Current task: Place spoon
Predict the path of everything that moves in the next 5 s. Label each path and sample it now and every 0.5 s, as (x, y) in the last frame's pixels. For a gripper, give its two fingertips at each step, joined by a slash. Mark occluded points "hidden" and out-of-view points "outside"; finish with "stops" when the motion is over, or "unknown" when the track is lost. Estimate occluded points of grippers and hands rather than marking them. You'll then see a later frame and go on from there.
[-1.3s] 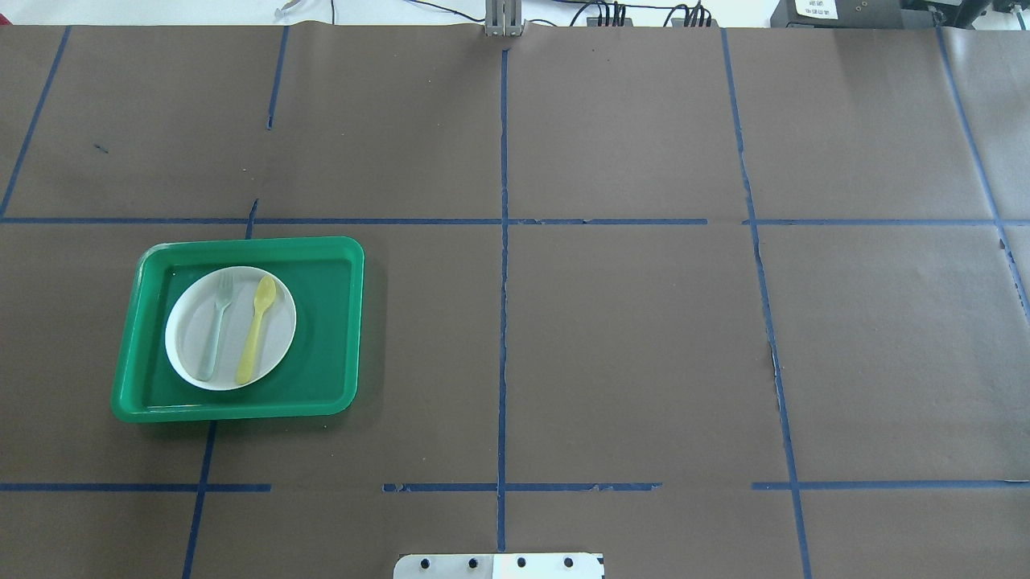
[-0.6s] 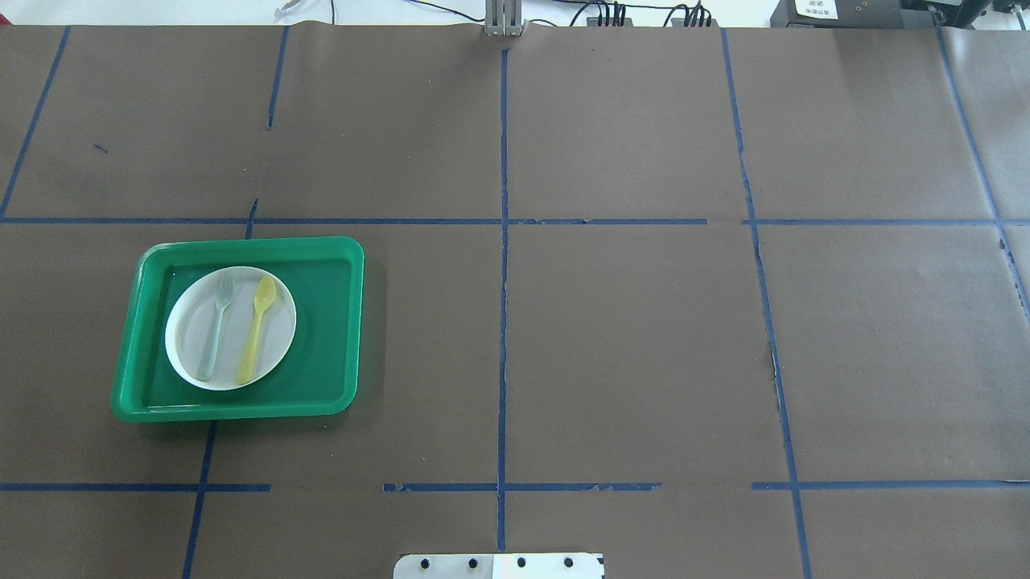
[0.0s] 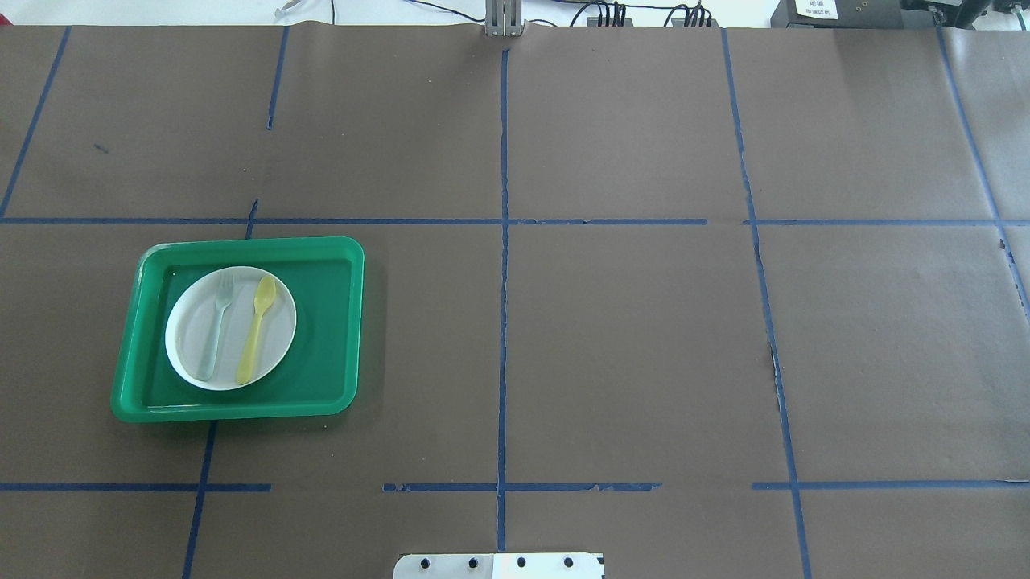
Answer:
yellow plastic spoon: (256, 328) (256, 328) (256, 328) (256, 328) (257, 328) (256, 326) (274, 305) (297, 306) (315, 329) (309, 333) (307, 333)
robot's left gripper: outside (99, 248)/(160, 254) (198, 307)/(255, 309) (233, 322)/(275, 324) (246, 325)/(274, 326) (257, 324)/(263, 324) (261, 291)/(267, 291) (305, 318)/(311, 317) (315, 331)/(321, 330) (300, 322)/(331, 319) (264, 285)/(327, 281)

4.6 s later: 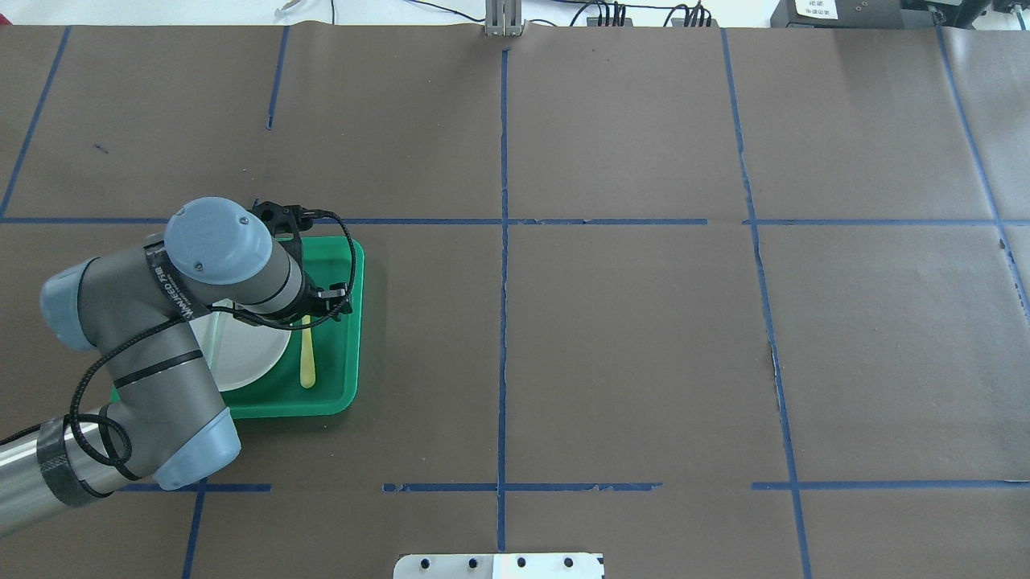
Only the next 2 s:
robot's left gripper: (292, 320)/(335, 315) (241, 268)/(305, 268) (7, 201)/(74, 219) outside outside

